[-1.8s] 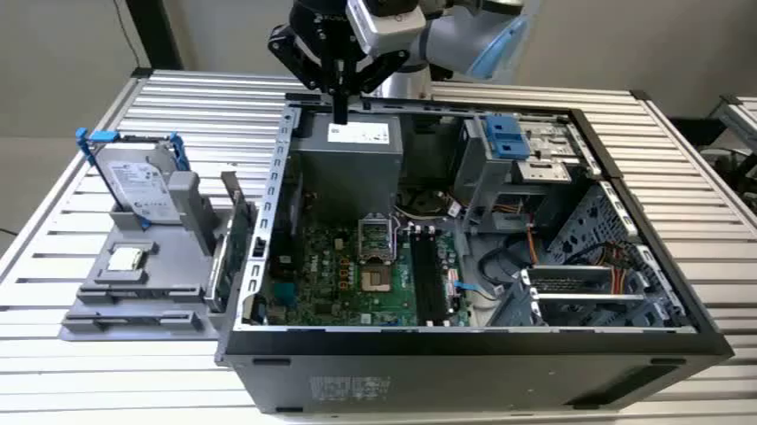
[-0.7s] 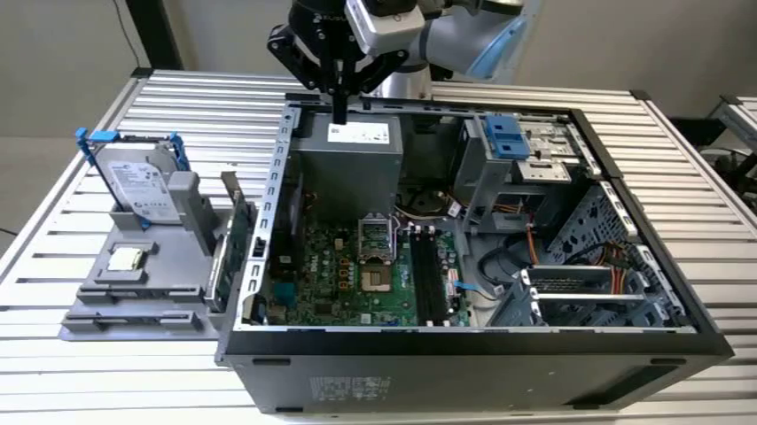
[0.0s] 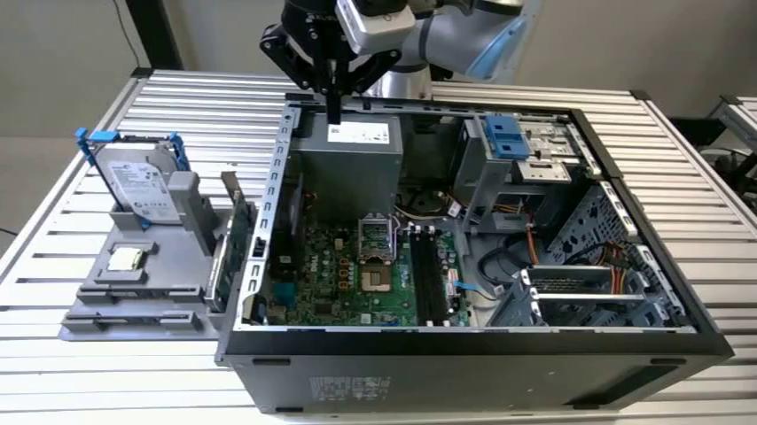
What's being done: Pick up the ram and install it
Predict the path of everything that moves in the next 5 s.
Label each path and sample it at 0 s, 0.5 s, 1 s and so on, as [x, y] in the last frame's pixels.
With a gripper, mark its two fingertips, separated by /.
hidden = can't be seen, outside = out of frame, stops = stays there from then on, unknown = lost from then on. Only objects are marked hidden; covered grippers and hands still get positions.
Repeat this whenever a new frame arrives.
gripper: [335, 119]/[335, 119] [329, 119]/[329, 119] [323, 119]/[323, 119] [316, 119]/[316, 119] [312, 119]/[312, 119] [309, 119]/[309, 119] [303, 118]/[303, 118] [294, 118]/[294, 118] [285, 118]/[285, 118] [276, 118]/[276, 118] [267, 117]/[267, 117]

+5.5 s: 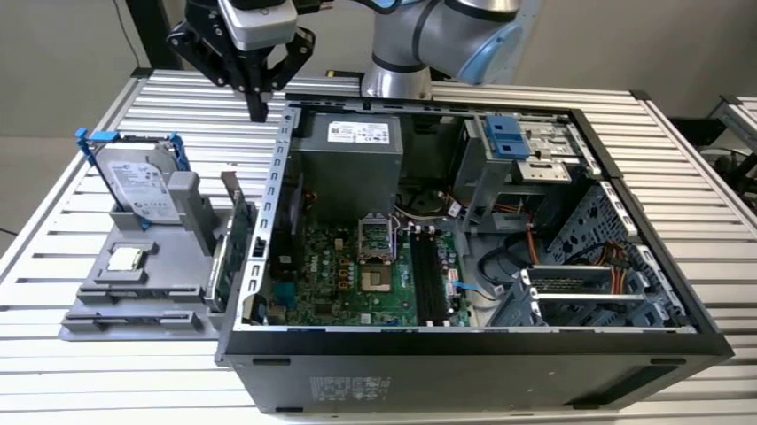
gripper: [260, 117]/[260, 117] [255, 117]/[255, 117] [250, 117]/[250, 117] [244, 117]/[244, 117] [237, 116]/[237, 116] [231, 116]/[231, 116] [224, 116]/[224, 116] [218, 116]/[218, 116] [212, 116]/[212, 116] [207, 115]/[207, 115] [201, 115]/[201, 115]

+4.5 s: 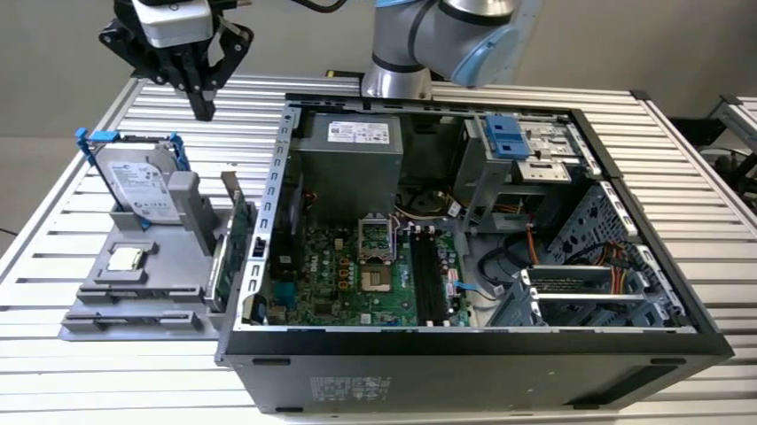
gripper: [207, 115]/[207, 115] [201, 115]/[201, 115] [194, 115]/[194, 115] [186, 115]/[186, 115] [178, 115]/[178, 115] [171, 114]/[171, 114] [163, 114]/[163, 114] [154, 114]/[154, 114] [145, 114]/[145, 114] [138, 113]/[138, 113] [138, 113]/[138, 113]

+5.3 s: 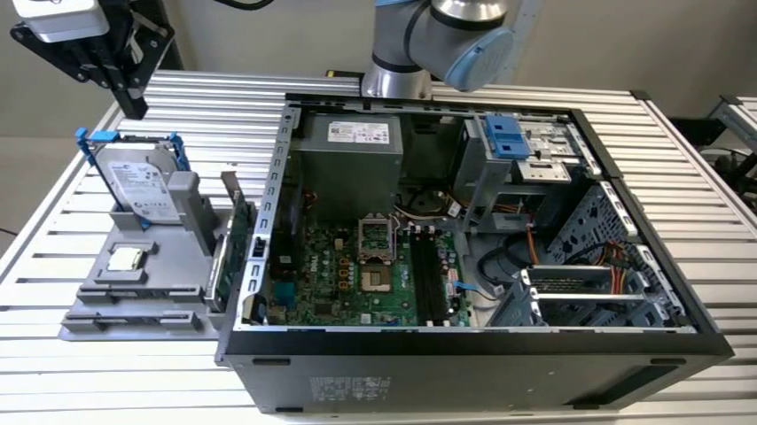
gripper: [138, 113]/[138, 113] [138, 113]/[138, 113] [133, 113]/[133, 113] [121, 113]/[121, 113] [105, 112]/[105, 112] [96, 112]/[96, 112] [96, 112]/[96, 112] [96, 112]/[96, 112] [95, 113]/[95, 113] [91, 119]/[91, 119] [87, 125]/[87, 125]

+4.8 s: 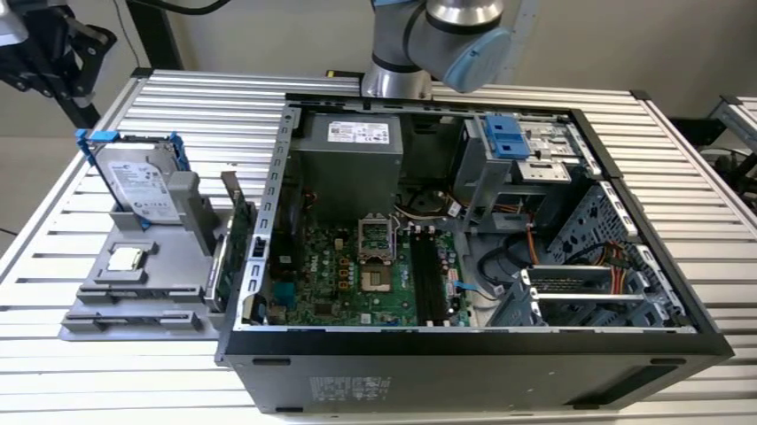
gripper: [88, 123]/[88, 123] [86, 126]/[86, 126] [86, 126]/[86, 126] [86, 127]/[86, 127] [85, 128]/[85, 128] [84, 130]/[84, 130] [83, 132]/[83, 132] [77, 139]/[77, 139] [67, 155]/[67, 155] [55, 173]/[55, 173] [46, 189]/[46, 189]

